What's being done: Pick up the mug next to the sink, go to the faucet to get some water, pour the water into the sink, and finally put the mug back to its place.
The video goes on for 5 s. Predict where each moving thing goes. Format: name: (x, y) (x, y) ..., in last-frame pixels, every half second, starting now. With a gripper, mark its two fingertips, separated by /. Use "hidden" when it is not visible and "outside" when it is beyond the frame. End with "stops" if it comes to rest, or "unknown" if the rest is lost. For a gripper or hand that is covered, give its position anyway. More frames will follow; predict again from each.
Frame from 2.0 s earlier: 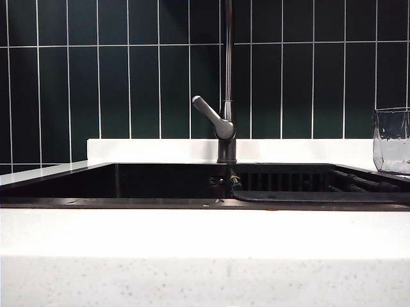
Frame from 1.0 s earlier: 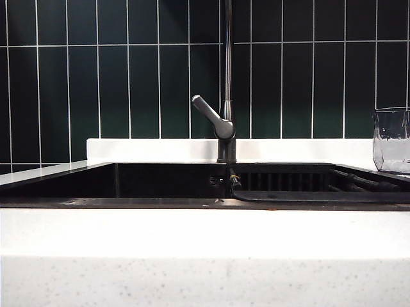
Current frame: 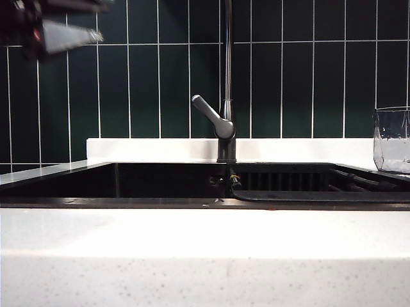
clear plastic mug: (398, 141) (398, 141) (398, 141) (398, 141) (399, 141) (401, 138) (395, 122) (359, 84) (289, 59) (246, 42) (218, 38)
robot's left gripper: (99, 31)/(107, 2) (118, 69)/(125, 49) (122, 83)/(129, 67) (127, 61)/(134, 46) (127, 64)/(134, 50) (130, 90)/(138, 76) (133, 94)/(141, 80) (143, 108)/(150, 95) (158, 102)/(162, 91) (186, 115)/(190, 100) (202, 107)/(206, 95)
robot's right gripper: outside outside outside outside outside outside outside (380, 87)/(381, 88) (296, 68)/(297, 69) (249, 54)/(250, 54) (225, 54)/(225, 54)

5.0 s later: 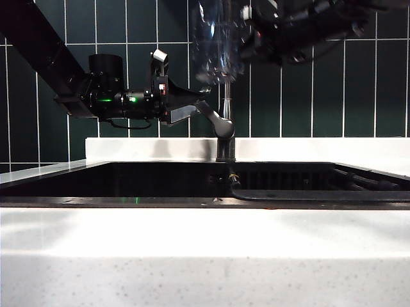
clear plastic mug: (218, 38) (213, 16) (213, 13) (214, 15) (213, 15) (214, 16) (214, 17) (214, 19) (214, 20) stops
robot's left gripper: (202, 107)/(206, 95) (209, 106)/(212, 95) (213, 105)/(213, 95) (213, 106)/(212, 95) (211, 105)/(215, 97) (214, 105)/(213, 96) (213, 105)/(215, 97) (210, 106)/(215, 99) (207, 109)/(215, 103) (200, 109)/(215, 102) (201, 110)/(211, 103)
robot's right gripper: (225, 54)/(225, 55) (222, 26)/(222, 27) (222, 25)/(222, 25) (222, 27)/(223, 28) (222, 27)/(223, 28) (222, 28)/(223, 28) (222, 29)/(223, 29) (222, 30)/(223, 30) stops

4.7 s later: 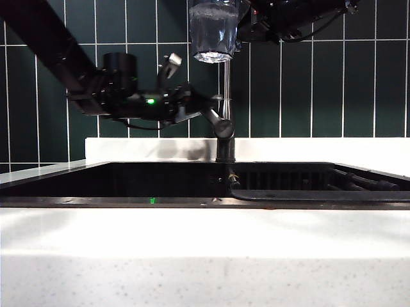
clear plastic mug: (215, 21) (215, 23) (217, 27) (222, 34) (253, 54) (273, 80) (294, 102) (318, 116) (336, 123) (346, 114) (352, 99)
robot's left gripper: (201, 109)/(215, 102) (198, 110)/(206, 103) (173, 103)/(175, 95) (160, 69)/(160, 68) (155, 71)/(156, 70) (167, 48)/(168, 47) (156, 41)/(157, 40) (165, 47)/(166, 45) (104, 18)/(105, 17) outside (38, 13)/(40, 11)
robot's right gripper: (222, 32)/(223, 32) (222, 34)/(223, 34) (224, 35)/(224, 36) (228, 45)/(229, 46) (265, 56)/(266, 57) (282, 81)/(283, 82) (302, 93)/(303, 93) (330, 108)/(331, 107) (331, 99)/(332, 98) (334, 97)/(335, 96) (328, 74)/(328, 73)

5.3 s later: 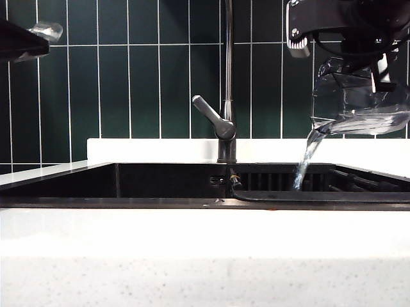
clear plastic mug: (361, 97) (367, 95) (355, 89) (337, 87) (380, 84) (406, 97) (406, 121) (407, 137) (409, 138) stops
robot's left gripper: (39, 27)/(41, 25) (28, 16)/(30, 14) (29, 25)/(31, 23) (31, 31)/(32, 29) (31, 31)/(32, 29) (31, 33)/(33, 31) (33, 34)/(35, 32) (34, 33)/(35, 31) (34, 34)/(36, 32) (34, 36)/(36, 34) (35, 39)/(36, 37)
robot's right gripper: (333, 72)/(333, 71) (342, 67)/(342, 65) (330, 63)/(331, 62) (338, 69)/(339, 69) (401, 82)/(402, 82) outside outside outside outside outside outside

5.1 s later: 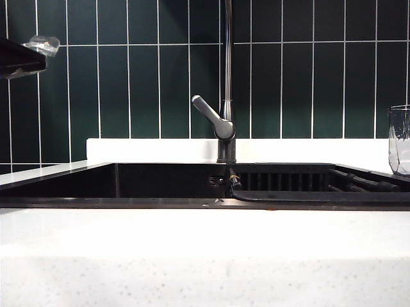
robot's left gripper: (35, 40)/(36, 38) (35, 42)/(36, 40) (35, 41)/(36, 40) (33, 42)/(35, 40) (33, 40)/(35, 39) (23, 57)/(25, 56) (11, 69)/(14, 68) (11, 69)/(14, 68) outside outside outside

